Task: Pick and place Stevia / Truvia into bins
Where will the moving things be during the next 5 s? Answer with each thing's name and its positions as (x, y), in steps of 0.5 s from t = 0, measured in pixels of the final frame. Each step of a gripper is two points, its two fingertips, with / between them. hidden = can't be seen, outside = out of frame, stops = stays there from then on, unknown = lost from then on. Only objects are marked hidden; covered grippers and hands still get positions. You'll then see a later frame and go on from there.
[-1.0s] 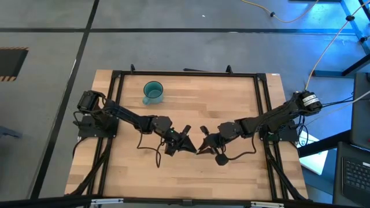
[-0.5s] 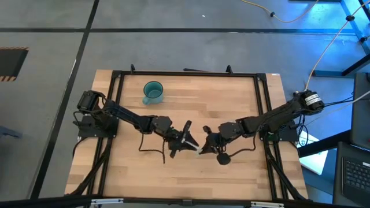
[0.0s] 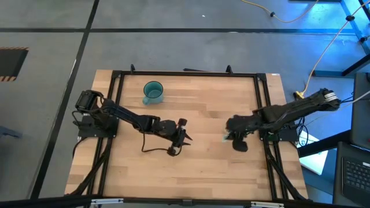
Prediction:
green and white sweetener packet: (226, 138) (230, 128) stops
robot's left gripper: (193, 140)/(191, 144) (191, 140)/(189, 144) (190, 140)/(189, 144) (190, 140)/(189, 144) (190, 140)/(188, 144) (190, 140)/(188, 144) (190, 140)/(188, 144) (190, 140)/(188, 144) (190, 140)/(188, 144) (189, 140)/(187, 144) (175, 128)/(174, 133)
robot's right gripper: (226, 140)/(226, 140) (234, 128)/(234, 128) (235, 128)/(235, 128) (235, 129)/(236, 127) (232, 126)/(233, 123) (232, 124)/(233, 121) (231, 127)/(231, 123) (231, 129)/(231, 125) (231, 130)/(232, 127) (232, 129)/(233, 126) (233, 127)/(233, 124)

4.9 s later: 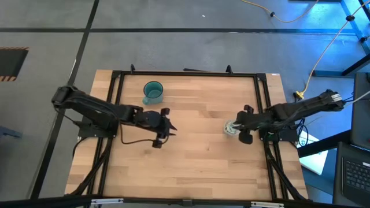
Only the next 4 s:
robot's left gripper: (177, 131)/(176, 135) (162, 119)/(162, 122) (148, 112)/(148, 114) stops
robot's right gripper: (233, 128)/(234, 125) (234, 126)/(235, 122) (240, 121)/(240, 117) (237, 122)/(237, 119) (234, 125)/(233, 121) stops

